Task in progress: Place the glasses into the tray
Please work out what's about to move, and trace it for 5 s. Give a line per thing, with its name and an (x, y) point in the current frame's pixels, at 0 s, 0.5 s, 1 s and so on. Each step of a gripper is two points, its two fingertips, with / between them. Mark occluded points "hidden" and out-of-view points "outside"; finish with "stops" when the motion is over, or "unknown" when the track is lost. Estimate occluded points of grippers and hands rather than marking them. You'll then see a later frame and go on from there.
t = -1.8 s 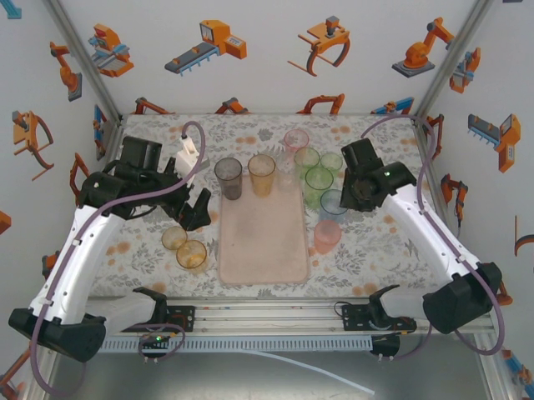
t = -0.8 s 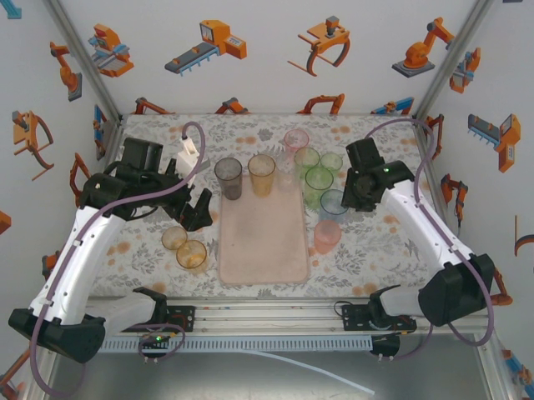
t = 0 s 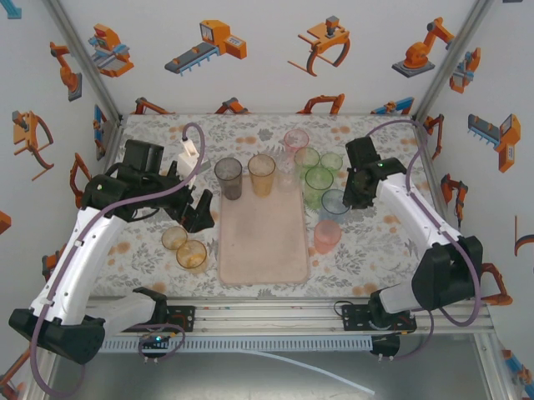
blue glass: (335, 207) (335, 205) (337, 205) (341, 204) (345, 202) (352, 196) (358, 190) (354, 183) (323, 175) (285, 183) (247, 191)
robot's left gripper: (197, 190)/(217, 210) (198, 191)/(218, 211) (198, 191)/(218, 210) (199, 191)/(219, 210) (199, 191)/(219, 210) (198, 188)/(219, 207) (199, 187)/(219, 206) (199, 187)/(219, 206) (194, 185)/(216, 203) (171, 176)/(198, 187) (169, 175)/(197, 185)
robot's right gripper: (352, 193)/(359, 195) (355, 192)/(356, 193) (357, 192)/(357, 192) (362, 191)/(362, 191) (369, 187)/(369, 187) (378, 181)/(378, 181) (385, 174)/(385, 174) (384, 168)/(384, 168) (347, 155)/(347, 155) (281, 157)/(281, 157) (251, 168)/(251, 168)

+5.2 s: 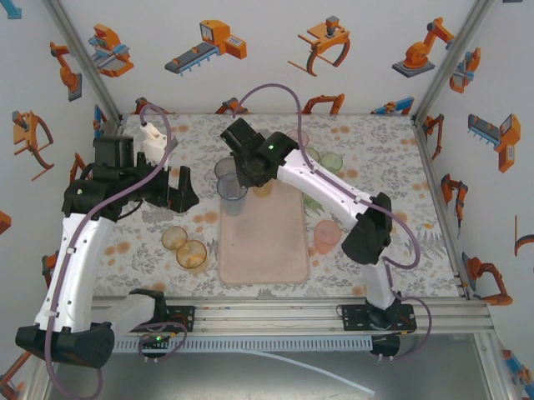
robot's right gripper: (247, 171)/(247, 171) (243, 177)/(243, 177) (241, 179)/(241, 179) (241, 178)/(241, 178) (240, 179)/(242, 178) (237, 180)/(243, 179) (236, 181)/(243, 180) (235, 181)/(244, 179) (237, 178)/(246, 176) (248, 165)/(259, 163) (327, 152)/(340, 153)

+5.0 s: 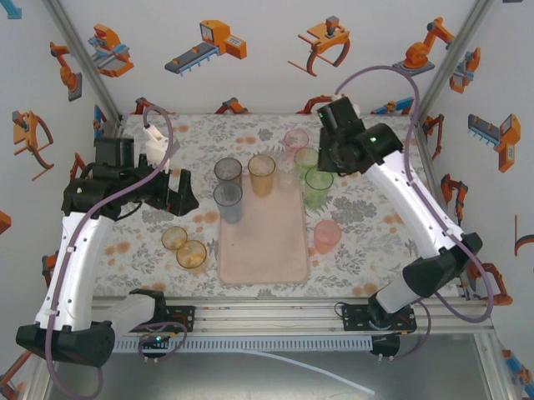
robot's right gripper: (326, 152)/(339, 153) (341, 158)/(353, 161) (334, 163)/(345, 165) (330, 166)/(341, 169) (329, 169)/(339, 171) (332, 172)/(337, 173) (336, 172)/(336, 172) (339, 171)/(339, 171) (342, 167)/(342, 167) (347, 166)/(347, 166) (331, 163)/(331, 163)

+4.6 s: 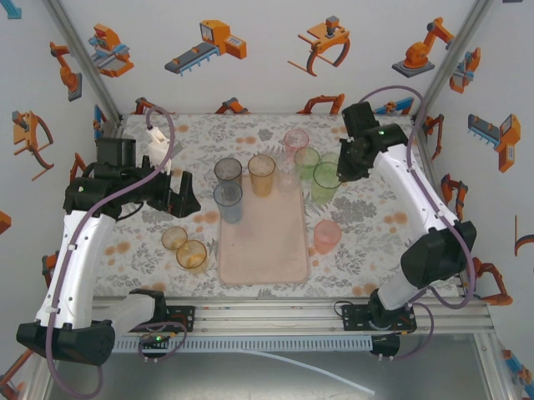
tall green glass: (326, 182) (304, 188) (282, 195) (269, 198) (261, 201) stops
robot's left gripper: (174, 180)/(199, 192) (174, 180)/(199, 192) (173, 179)/(199, 191) (173, 179)/(199, 191) (173, 179)/(199, 191) (173, 179)/(199, 191) (173, 179)/(199, 191) (173, 179)/(199, 191) (173, 180)/(199, 192) (173, 178)/(198, 191) (182, 173)/(205, 187)
robot's right gripper: (347, 167)/(347, 167) (325, 164)/(325, 164) (297, 173)/(297, 173) (282, 177)/(282, 177) (276, 182)/(276, 182) (274, 183)/(274, 183) (272, 184)/(275, 184) (269, 181)/(276, 180) (273, 169)/(281, 168) (310, 132)/(321, 133) (320, 114)/(330, 115)

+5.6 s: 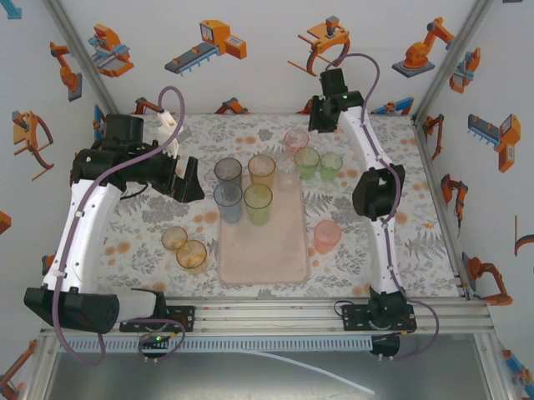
clear pink glass: (295, 143) (295, 143) (295, 143) (297, 142) (301, 140) (304, 138) (310, 129) (318, 108) (335, 122) (329, 163) (309, 185)
robot's left gripper: (182, 169)/(205, 181) (180, 167)/(203, 179) (179, 167)/(203, 178) (179, 167)/(202, 178) (179, 167)/(203, 178) (179, 167)/(203, 178) (178, 167)/(202, 178) (175, 166)/(199, 178) (171, 166)/(197, 177) stops
robot's right gripper: (314, 118)/(323, 120) (311, 120)/(320, 122) (310, 125)/(318, 126) (311, 128)/(318, 129) (316, 128)/(319, 129) (321, 128)/(321, 128) (327, 121)/(327, 121) (340, 97)/(340, 97) (358, 107)/(358, 107) (355, 150)/(355, 150) (324, 173)/(324, 173)

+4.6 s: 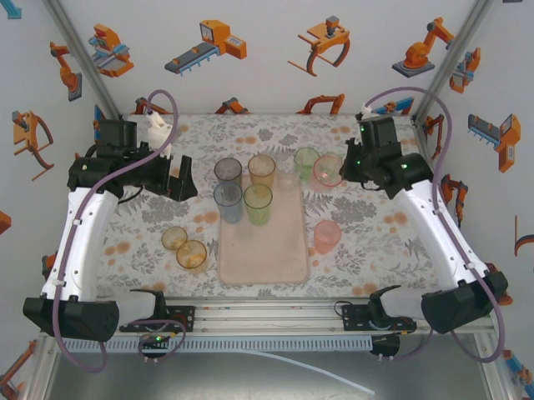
clear pink glass: (327, 173) (304, 188) (296, 196) (292, 199) (290, 202) stops
robot's left gripper: (170, 167)/(197, 178) (168, 167)/(195, 178) (166, 167)/(193, 180) (166, 170)/(193, 182) (167, 172)/(194, 183) (166, 171)/(193, 183) (166, 171)/(193, 183) (166, 171)/(193, 183) (165, 178)/(191, 192) (164, 193)/(190, 208) (162, 193)/(188, 209)
robot's right gripper: (348, 158)/(348, 158) (319, 173)/(319, 173) (313, 178)/(313, 178) (307, 184)/(307, 184) (306, 186)/(306, 186) (305, 187)/(306, 187) (303, 187)/(308, 187) (302, 184)/(310, 184) (327, 175)/(336, 176) (349, 212)/(359, 214) (342, 181)/(353, 183)

